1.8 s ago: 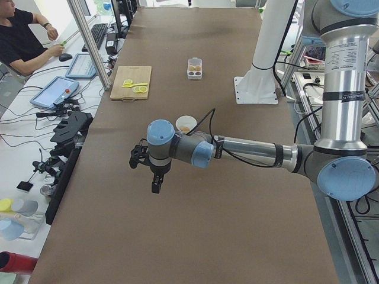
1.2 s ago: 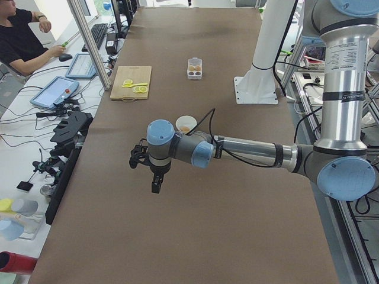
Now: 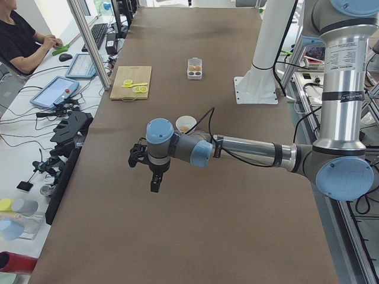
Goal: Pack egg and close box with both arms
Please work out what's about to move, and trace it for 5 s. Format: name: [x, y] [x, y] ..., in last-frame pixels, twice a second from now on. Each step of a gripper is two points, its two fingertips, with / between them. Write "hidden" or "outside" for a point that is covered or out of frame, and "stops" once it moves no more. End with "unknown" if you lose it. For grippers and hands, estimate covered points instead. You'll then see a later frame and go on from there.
robot's left gripper: [157, 189]/[162, 170] [157, 190]/[162, 172] [157, 191]/[163, 172] [157, 191]/[163, 172] [157, 190]/[162, 171] [157, 189]/[162, 170] [154, 180]/[159, 161] [159, 151]/[163, 134] [169, 129]/[171, 114] [178, 122]/[180, 110] [180, 124]/[182, 112]

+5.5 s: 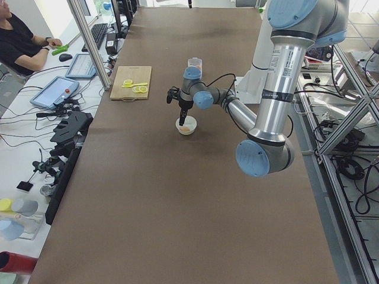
robot's left gripper: [181, 125]/[184, 117] [183, 128]/[185, 119] [184, 128]/[187, 120] [184, 129]/[186, 121] [184, 130]/[186, 122] [184, 131]/[187, 122] [185, 132]/[187, 124] [186, 132]/[188, 124] [186, 131]/[187, 126] [186, 130]/[187, 125] [187, 128]/[189, 123]

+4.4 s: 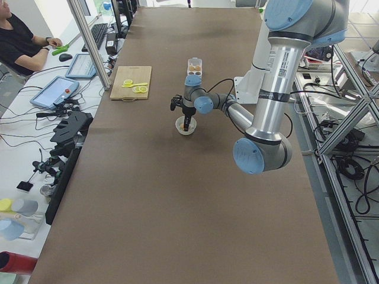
brown egg: [184, 127] [186, 125] [185, 119] [178, 104] [179, 90] [188, 80] [193, 77] [193, 73] [190, 70] [186, 66] [185, 66]
robot's left gripper: [186, 130]/[187, 125] [187, 129]/[188, 123] [187, 124]/[188, 118] [182, 109]/[182, 103] [177, 97]/[177, 90] [188, 86]/[189, 79] [196, 82]/[196, 75] [195, 73]/[196, 67] [191, 70]/[192, 63] [186, 69]/[187, 63] [185, 70]/[186, 64]

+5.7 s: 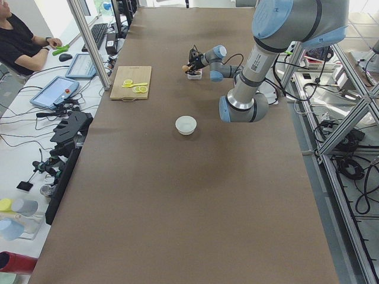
robot's left gripper: [186, 72]/[187, 67] [189, 72]/[189, 66] [189, 71]/[190, 66] [188, 70]/[189, 65] [187, 70]/[188, 65] [187, 71]/[188, 65] [187, 71]/[188, 66] [187, 72]/[188, 65] [187, 71]/[188, 64] [180, 66]/[181, 57] [170, 71]/[171, 60]

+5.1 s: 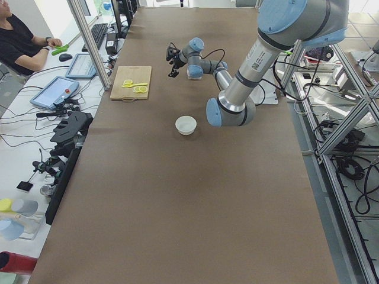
robot's left gripper: [169, 74]/[170, 63] [176, 81]/[177, 73] [184, 79]/[184, 79] stops
robot's right gripper: [183, 9]/[183, 6] [180, 11]/[180, 8] [179, 13]/[178, 11] [177, 17]/[176, 15] [177, 26]/[178, 25] [182, 36]/[183, 35] [184, 44]/[185, 44] [188, 49]/[189, 51] [192, 55]/[194, 56] [193, 56]/[195, 57] [194, 58]/[196, 59]

